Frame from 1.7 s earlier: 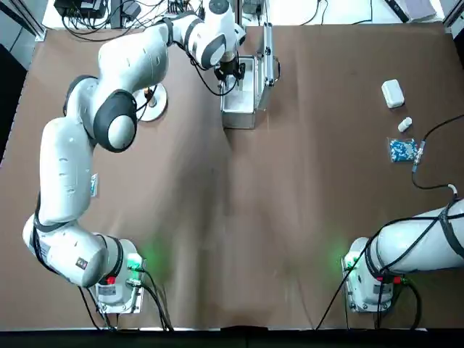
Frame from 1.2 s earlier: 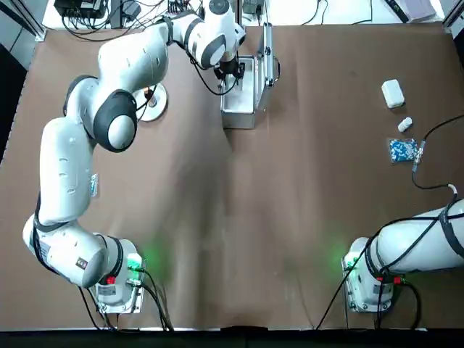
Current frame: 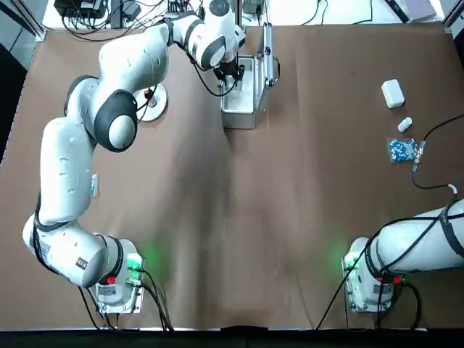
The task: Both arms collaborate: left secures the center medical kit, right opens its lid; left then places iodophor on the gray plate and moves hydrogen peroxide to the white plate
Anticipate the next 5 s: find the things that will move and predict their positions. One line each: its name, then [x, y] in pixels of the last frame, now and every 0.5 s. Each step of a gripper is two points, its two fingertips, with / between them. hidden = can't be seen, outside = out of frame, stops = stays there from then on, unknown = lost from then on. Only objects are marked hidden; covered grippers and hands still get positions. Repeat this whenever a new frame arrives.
small white bottle with teal label: [231, 81] [231, 81] [231, 81] [230, 80] [227, 74] [215, 60] [194, 51] [166, 41] [127, 44] [111, 62] [104, 75]
left black gripper: [236, 81]/[224, 83] [235, 82]/[225, 84] [235, 83]/[225, 85] [234, 81]/[225, 83] [231, 74]/[223, 76] [219, 57]/[211, 60] [196, 46]/[189, 51] [167, 33]/[161, 41] [126, 35]/[123, 42] [109, 50]/[106, 59] [102, 62]/[99, 71]

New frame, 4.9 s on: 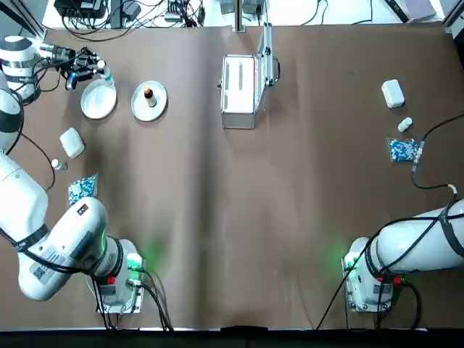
small white bottle with teal label: [105, 73] [100, 84] [95, 91] [91, 92] [89, 94] [89, 98] stops
left black gripper: [102, 61]/[100, 70] [97, 71]/[95, 79] [92, 78]/[90, 87] [87, 81]/[86, 90] [86, 82]/[86, 92] [87, 84]/[87, 96] [87, 75]/[86, 92] [86, 61]/[82, 83] [107, 55]/[96, 76] [135, 58]/[118, 71] [141, 51]/[121, 60]

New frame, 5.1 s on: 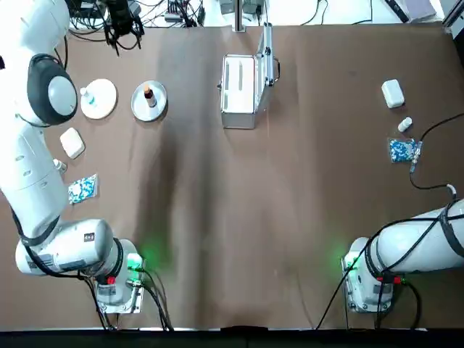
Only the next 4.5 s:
left black gripper: [140, 49]/[119, 56] [132, 32]/[109, 35] [132, 28]/[107, 31] [122, 22]/[97, 25] [115, 17]/[89, 21] [111, 16]/[85, 19] [107, 14]/[81, 18] [104, 12]/[78, 17] stops

